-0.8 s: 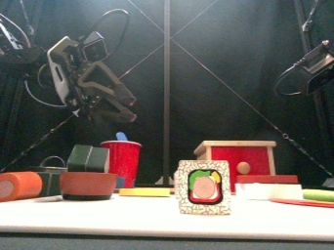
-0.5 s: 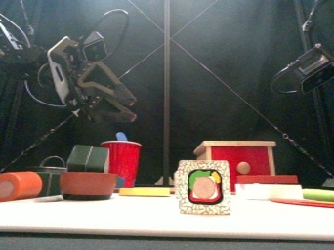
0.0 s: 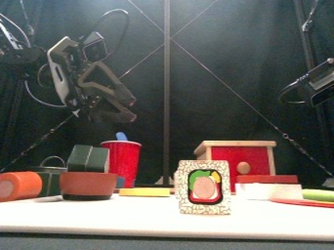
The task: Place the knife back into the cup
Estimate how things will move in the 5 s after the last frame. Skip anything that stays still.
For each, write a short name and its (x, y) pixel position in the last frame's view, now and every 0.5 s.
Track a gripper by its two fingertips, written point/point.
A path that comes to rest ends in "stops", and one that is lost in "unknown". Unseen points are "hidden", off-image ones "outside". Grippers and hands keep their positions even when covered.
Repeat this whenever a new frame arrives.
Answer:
red plastic knife: (330, 204) (308, 170) (287, 136) (251, 111) (209, 110) (184, 128) (168, 122) (152, 107) (142, 111) (142, 120) (142, 126)
left gripper: (134, 101)/(134, 118) (125, 97)/(127, 114) (115, 93)/(119, 110) (102, 90)/(109, 107) (96, 89)/(104, 107) (95, 89)/(104, 108) (95, 90)/(104, 108) (95, 90)/(103, 108) (94, 91)/(103, 109) (93, 92)/(102, 110) (92, 93)/(102, 110)
right gripper: outside outside outside (283, 115)/(280, 117) (231, 111)/(230, 113) (207, 125)/(206, 124) (191, 116)/(190, 113) (174, 101)/(173, 99) (164, 105)/(163, 103) (164, 113)/(163, 111) (164, 120)/(163, 117)

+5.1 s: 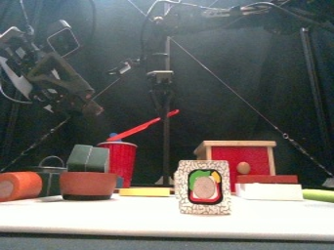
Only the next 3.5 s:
red plastic knife: (142, 127) (143, 129) (145, 132) (143, 130) (140, 129) (138, 132) (136, 138) (134, 143)
right gripper: (164, 121)/(163, 118) (164, 123)/(163, 120) (164, 123)/(163, 120) (162, 119)/(161, 116) (157, 115)/(157, 112) (152, 115)/(154, 111) (148, 115)/(151, 111) (144, 116)/(148, 110)

